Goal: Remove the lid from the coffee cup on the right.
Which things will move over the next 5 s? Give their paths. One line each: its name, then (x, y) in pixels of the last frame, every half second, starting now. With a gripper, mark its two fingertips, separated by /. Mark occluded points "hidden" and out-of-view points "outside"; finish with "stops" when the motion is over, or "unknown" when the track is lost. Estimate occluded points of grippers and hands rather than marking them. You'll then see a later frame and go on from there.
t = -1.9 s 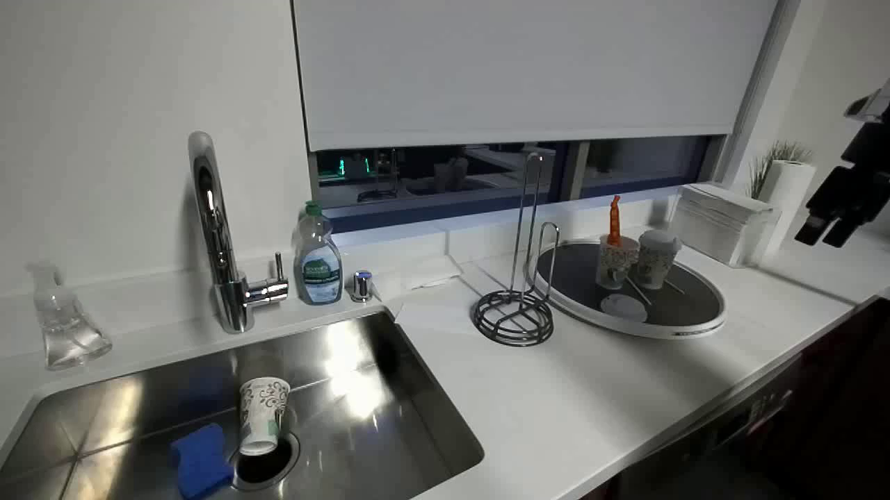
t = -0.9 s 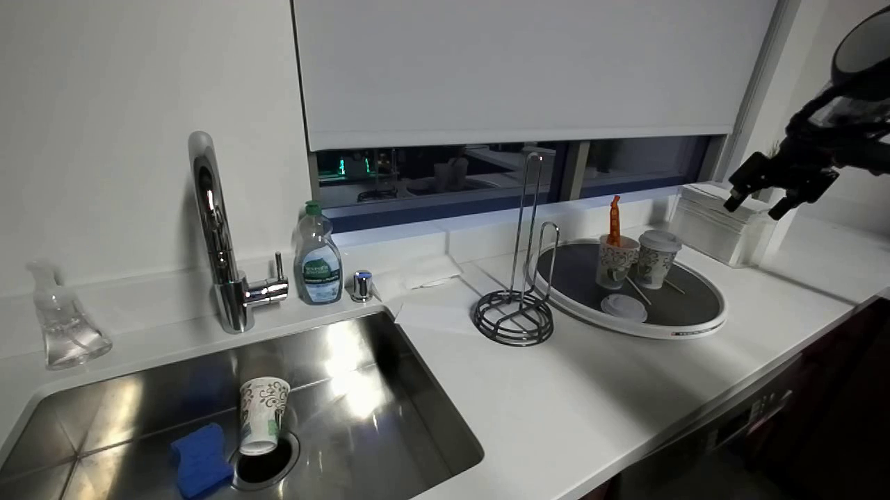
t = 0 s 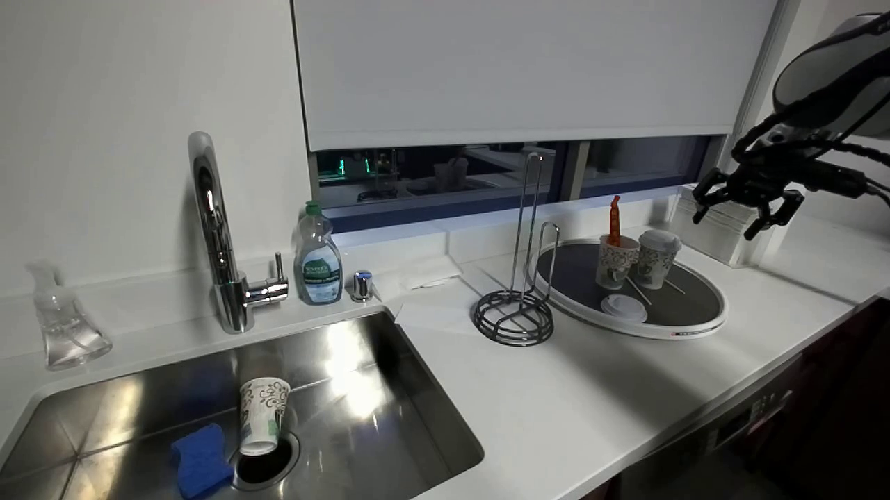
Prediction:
gripper: (744, 237)/(696, 224) (767, 244)/(718, 224) (764, 243)/(716, 222) (747, 243)/(710, 217) (742, 244)/(707, 219) (715, 250)/(682, 225) (696, 251)/(671, 232) (683, 249)/(664, 234) (683, 246)/(668, 234) (683, 248)/(672, 238) (687, 251)/(676, 242)

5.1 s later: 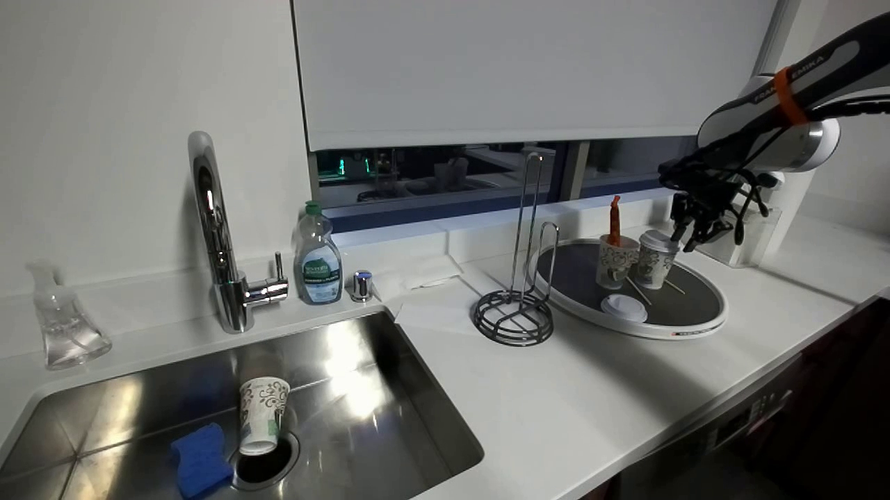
white plastic cup lid: (659, 240) (660, 240) (662, 240) (663, 238) (687, 230) (731, 262) (726, 284) (708, 271) (694, 263) (683, 273) (683, 274)
gripper: (687, 251)/(675, 241) (681, 249)/(671, 240) (682, 251)/(672, 243) (678, 246)/(675, 243) (691, 232)/(688, 229) (751, 269)/(749, 266) (734, 290)/(731, 287) (716, 282)/(714, 279) (703, 268)/(702, 265) (697, 273)/(692, 264) (732, 235)/(723, 210)

